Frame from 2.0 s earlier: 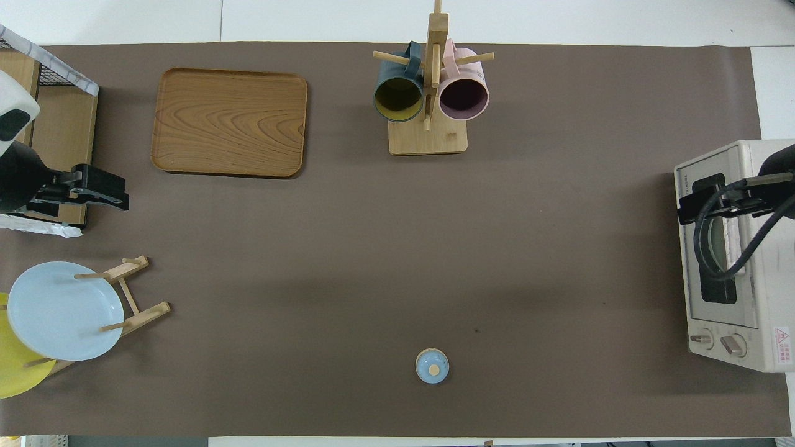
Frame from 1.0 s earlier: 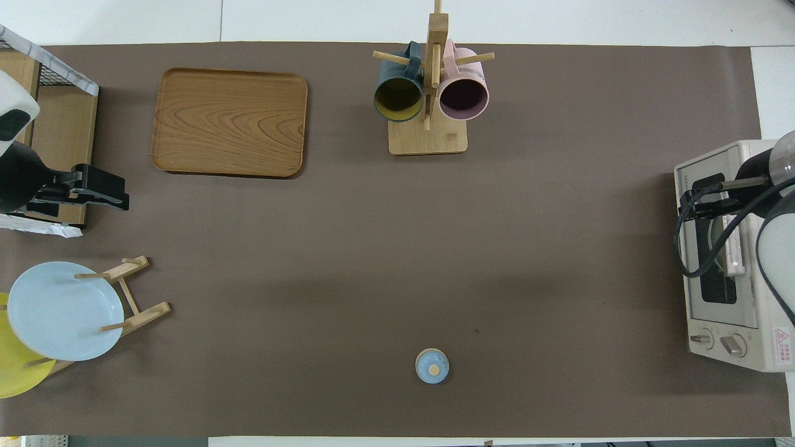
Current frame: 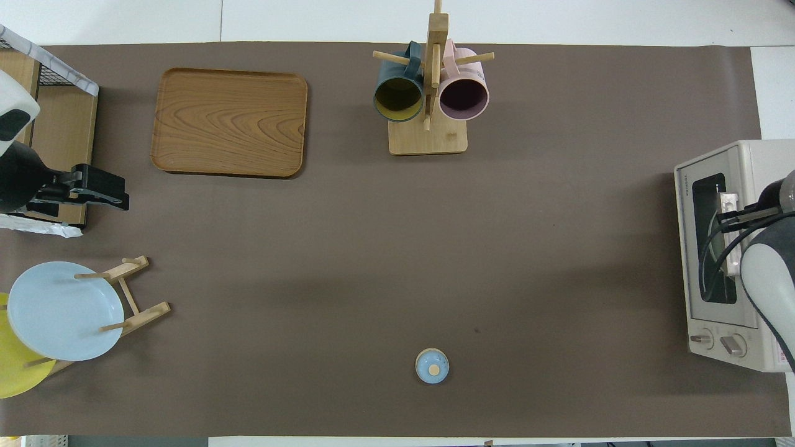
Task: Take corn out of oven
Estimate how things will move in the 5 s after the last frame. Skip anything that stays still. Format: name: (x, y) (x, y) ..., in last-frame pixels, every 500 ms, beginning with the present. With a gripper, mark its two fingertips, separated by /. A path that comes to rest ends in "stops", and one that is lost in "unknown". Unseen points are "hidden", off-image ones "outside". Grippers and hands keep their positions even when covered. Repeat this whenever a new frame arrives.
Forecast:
toaster oven door: (717, 237) (717, 237) (714, 237) (689, 237) (665, 240) (651, 242) (646, 243) stops
robot's right gripper: (737, 222)/(736, 222) (737, 231)/(737, 231) (729, 233)/(729, 234) (686, 233)/(685, 233) (634, 226)/(634, 227) (608, 222)/(608, 222) (597, 227)/(597, 227) (575, 226)/(575, 226) (595, 223)/(589, 224) (670, 239)/(643, 239) (666, 247)/(644, 247)

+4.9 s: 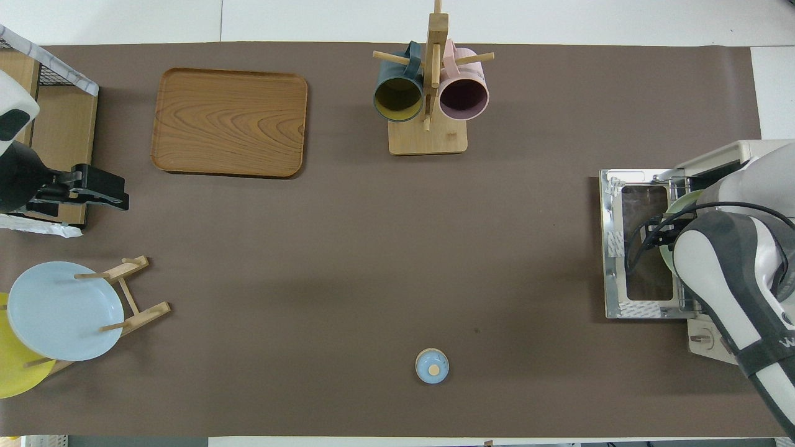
light green plate: (707, 240) (709, 247) (694, 243) hidden (503, 252) (435, 256) stops
yellow corn cob: hidden hidden hidden (596, 245) (513, 252) (445, 257) (433, 255) stops
robot's left gripper: (121, 200)/(54, 207) (121, 200)/(54, 207) (120, 200)/(53, 207) (116, 196)/(49, 204) (114, 180)/(48, 188) (114, 178)/(51, 184) (115, 180)/(53, 184) (132, 181)/(71, 182) (236, 196)/(183, 189) (365, 221)/(317, 208) (433, 253)/(389, 235)
robot's right gripper: (669, 245)/(645, 244) (666, 256)/(651, 256) (658, 257)/(655, 257) (583, 252)/(582, 252) (444, 259)/(442, 259) (390, 253)/(389, 253) (384, 249)/(375, 247) (423, 232)/(422, 232) (530, 258)/(529, 258) (576, 278)/(575, 278) (598, 282)/(597, 282)

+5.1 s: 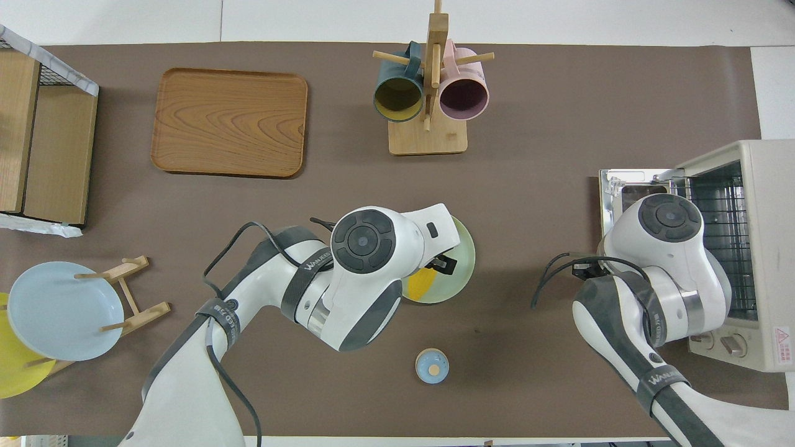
toaster oven door: (645, 243) (659, 241) (687, 238) (711, 237) stops
yellow corn cob: (430, 256) (430, 256) (430, 256) (431, 250) (369, 205) (230, 135) (222, 113) stops
robot's left gripper: (440, 257)/(397, 241) (451, 255)/(409, 242) (454, 261)/(414, 249) (445, 253)/(420, 247) (385, 197)/(356, 196) (245, 132)/(218, 136) (234, 111)/(210, 115) (234, 112)/(210, 116) (233, 106)/(190, 107) (179, 110)/(124, 111) (82, 174)/(10, 180)
robot's right gripper: (599, 282)/(598, 282) (630, 279)/(629, 279) (685, 279)/(684, 279) (733, 275)/(732, 275) (747, 265)/(736, 266) (748, 254)/(702, 254) (749, 243)/(678, 248) (742, 230)/(673, 235) (744, 222)/(675, 228) (758, 219)/(687, 222) (757, 218)/(688, 220)

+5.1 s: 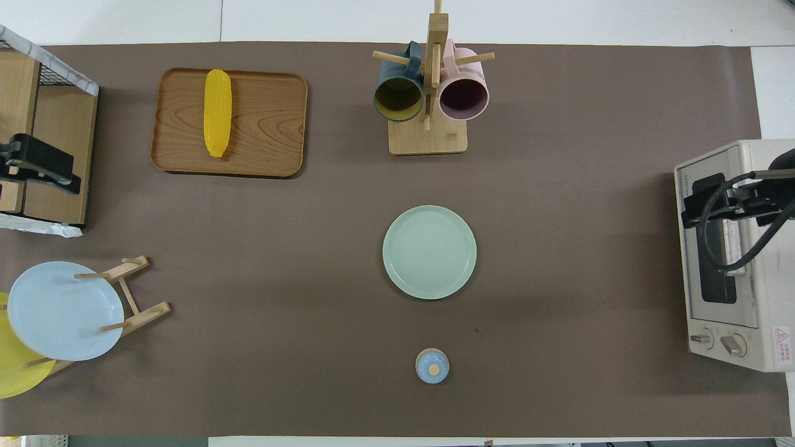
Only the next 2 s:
robot's left gripper: (71, 184)/outside (70, 222)/outside (82, 216)/(10, 224) (93, 205)/(24, 212) (98, 202)/(30, 209)

